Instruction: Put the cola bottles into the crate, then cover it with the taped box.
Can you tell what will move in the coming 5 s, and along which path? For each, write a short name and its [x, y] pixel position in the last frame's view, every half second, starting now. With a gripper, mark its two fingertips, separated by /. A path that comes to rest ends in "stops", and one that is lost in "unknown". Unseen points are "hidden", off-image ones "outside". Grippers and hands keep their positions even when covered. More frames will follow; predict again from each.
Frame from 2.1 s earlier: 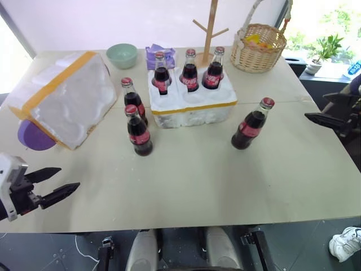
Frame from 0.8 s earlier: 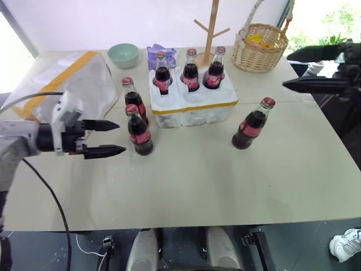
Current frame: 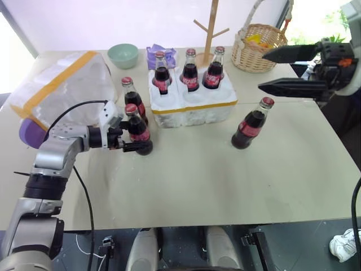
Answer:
glass cola bottle: [139, 131] [152, 100] [201, 62] [199, 73] [201, 87] [197, 87] [199, 87] stops
glass cola bottle: [135, 103] [140, 103] [140, 103] [140, 103] [139, 104] [137, 104] [139, 103] [138, 104] [134, 106] [151, 90] [165, 80]
white foam box with yellow tape: [64, 99] [71, 95] [69, 95] [71, 95] [70, 95] [66, 97] [68, 96] [67, 97] [66, 97] [68, 96] [69, 95]
left gripper: [141, 125]/[150, 145] [159, 98]/[171, 118] [208, 63]/[218, 70] [203, 71]/[213, 80] [197, 78]/[208, 94] [154, 65]/[166, 88] [111, 97]/[124, 114] [130, 98]/[142, 112] [138, 102]/[146, 114] [155, 88]/[162, 101] [168, 78]/[175, 92]
right gripper: [262, 56]/[258, 86] [261, 55]/[255, 84] [267, 53]/[256, 79] [272, 65]/[261, 89] [270, 76]/[261, 101] [262, 78]/[258, 108] [253, 82]/[251, 111] [246, 84]/[244, 113] [246, 80]/[242, 107] [249, 83]/[243, 110] [252, 86]/[244, 112]

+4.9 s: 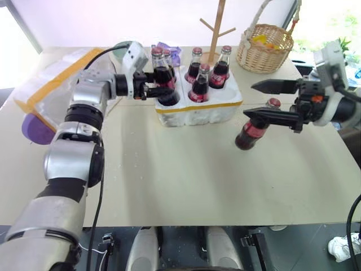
glass cola bottle: [164, 78] [170, 89] [170, 90] [170, 90] [170, 90] [169, 90] [167, 90] stops
glass cola bottle: [257, 125] [257, 125] [256, 126] [256, 126] [256, 125] [256, 109] [244, 55] [225, 82] stops
left gripper: [168, 77]/[174, 90] [168, 84]/[178, 101] [137, 68]/[136, 90] [170, 107]/[171, 130] [172, 105]/[172, 130] [170, 103]/[172, 128] [162, 97]/[167, 122] [137, 92]/[145, 116] [50, 72]/[65, 99] [0, 135]/[7, 152] [24, 119]/[43, 134]
right gripper: [251, 86]/[243, 112] [257, 86]/[247, 111] [303, 123]/[287, 142] [275, 127]/[256, 136] [263, 126]/[244, 133] [255, 107]/[241, 114] [241, 56]/[228, 66] [232, 78]/[219, 90] [267, 54]/[252, 69] [269, 46]/[258, 72] [262, 45]/[252, 77]

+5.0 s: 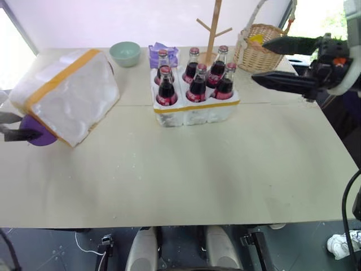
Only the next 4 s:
glass cola bottle: [166, 88] [166, 88] [166, 88] [168, 88] [166, 88] [173, 88] [171, 88] hidden hidden
white foam box with yellow tape: [65, 96] [72, 91] [80, 86] [104, 8] [185, 25] [200, 35] [208, 53] [205, 70] [205, 71]
left gripper: [24, 119]/[43, 134] [37, 114]/[51, 127] [50, 109]/[59, 120] [72, 43]/[81, 53] [129, 28]/[133, 40] [145, 37]/[148, 48] [151, 53]/[153, 63] [152, 63]/[156, 79] [111, 94]/[122, 115]
right gripper: [262, 45]/[252, 77] [263, 52]/[251, 81] [264, 59]/[250, 86] [267, 73]/[253, 97] [272, 75]/[255, 94] [276, 84]/[258, 102] [278, 81]/[259, 99] [278, 79]/[260, 96] [276, 85]/[259, 101]

